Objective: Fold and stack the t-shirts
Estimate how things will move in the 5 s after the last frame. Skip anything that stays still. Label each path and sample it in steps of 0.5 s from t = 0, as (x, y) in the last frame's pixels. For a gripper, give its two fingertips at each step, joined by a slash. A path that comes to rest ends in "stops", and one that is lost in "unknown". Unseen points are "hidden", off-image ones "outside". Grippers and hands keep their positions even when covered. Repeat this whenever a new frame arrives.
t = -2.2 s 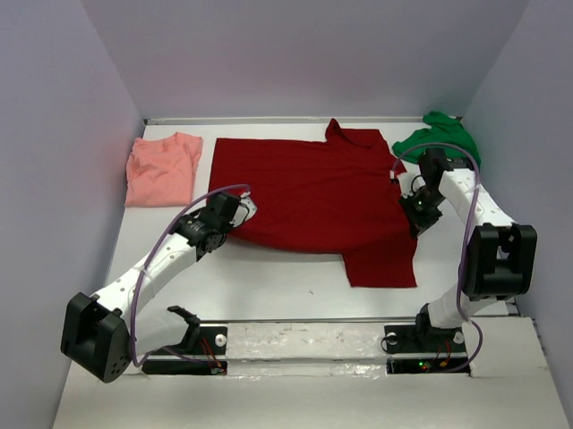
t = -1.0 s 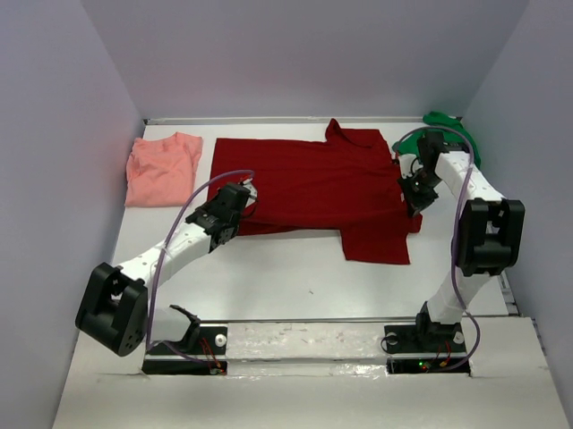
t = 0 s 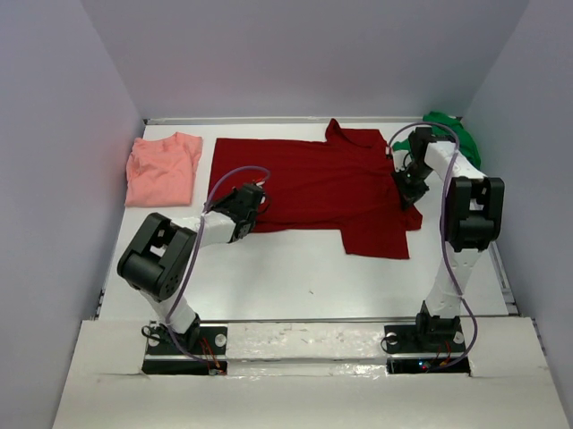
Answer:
left gripper: (203, 206)/(205, 210) (202, 205)/(204, 208) (202, 205)/(205, 211) (195, 196)/(204, 211) (182, 176)/(198, 203) (169, 180)/(190, 216) (154, 202)/(186, 240) (137, 213)/(176, 247) (133, 215)/(174, 250) stops
right gripper: (403, 209)/(406, 208) (402, 207)/(405, 207) (398, 208)/(410, 204) (396, 208)/(419, 200) (398, 203)/(423, 195) (402, 222)/(424, 212) (397, 244)/(414, 232) (381, 256)/(397, 239) (382, 258)/(395, 242) (384, 251)/(390, 245) (386, 249)/(389, 247)

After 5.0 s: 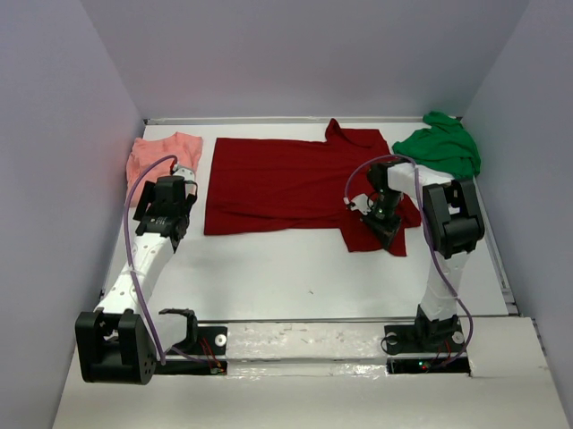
right gripper: (386, 249)/(389, 247) (377, 211)/(381, 209) (376, 205)/(380, 203) (371, 190)/(374, 189) (368, 181)/(372, 179) (364, 173)/(368, 172) (361, 174)/(368, 169) (358, 177)/(371, 166) (360, 179)/(374, 166) (365, 182)/(380, 170) (370, 186)/(386, 174)

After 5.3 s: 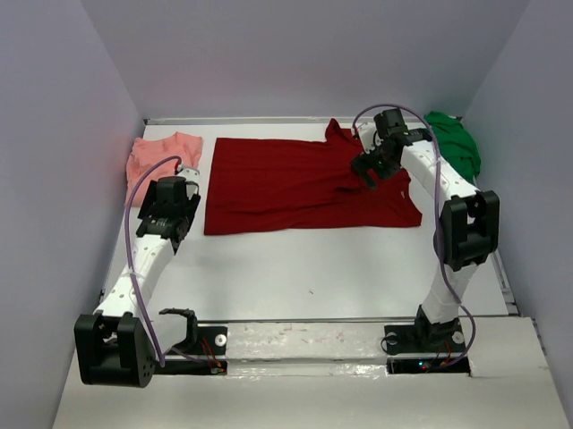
right gripper: (372, 188)/(389, 176) (367, 190)/(383, 177) (361, 189)/(377, 176) (355, 185)/(371, 171) (350, 180)/(365, 167) (364, 180)/(373, 173) (366, 182)/(373, 176) (365, 187)/(372, 181) (366, 186)/(373, 180) (366, 183)/(373, 178) (365, 178)/(373, 172)

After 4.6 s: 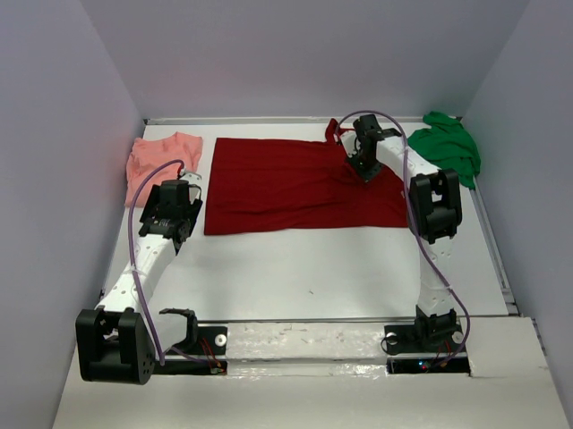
right gripper: (366, 182)/(373, 177) (365, 177)/(372, 171) (365, 183)/(372, 178) (366, 189)/(372, 183) (367, 189)/(372, 184) (367, 187)/(372, 183) (370, 178)/(374, 175) (369, 172)/(372, 170) (368, 170)/(371, 168) stops

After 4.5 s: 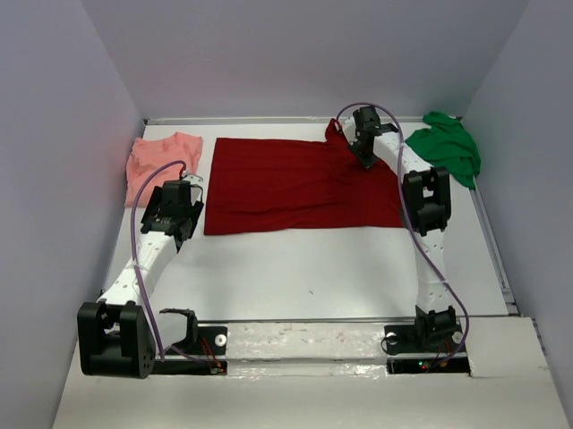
left gripper: (141, 223)/(178, 252) (141, 223)/(178, 252) (148, 223)/(184, 249) (163, 223)/(199, 240) (167, 200)/(216, 224) (174, 176)/(227, 197) (198, 168)/(232, 183) (209, 160)/(233, 169) (209, 152)/(230, 158) (208, 157)/(229, 164) (207, 162)/(229, 169)
right gripper: (367, 168)/(371, 166) (364, 169)/(371, 165) (367, 164)/(379, 159) (377, 153)/(399, 148) (381, 208)/(405, 197) (376, 191)/(397, 181) (380, 152)/(397, 146) (382, 144)/(395, 141) (380, 147)/(393, 143) stops

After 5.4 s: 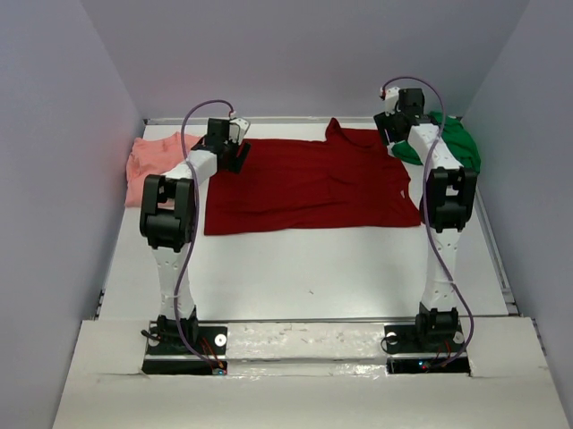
left gripper: (213, 165)/(237, 173) (213, 165)/(237, 173) (213, 165)/(236, 173) (213, 165)/(235, 173) (213, 164)/(233, 171) (213, 164)/(233, 171) (213, 164)/(233, 171) (214, 164)/(234, 171) (216, 165)/(235, 171) (219, 166)/(235, 171) (224, 168)/(231, 171)
right gripper: (385, 146)/(402, 141) (378, 149)/(394, 144) (376, 152)/(389, 149) (377, 153)/(389, 150) (373, 152)/(391, 148) (373, 153)/(391, 149) (378, 148)/(395, 144) (383, 144)/(397, 140) (384, 148)/(396, 145) (385, 151)/(394, 148) (387, 150)/(392, 148)

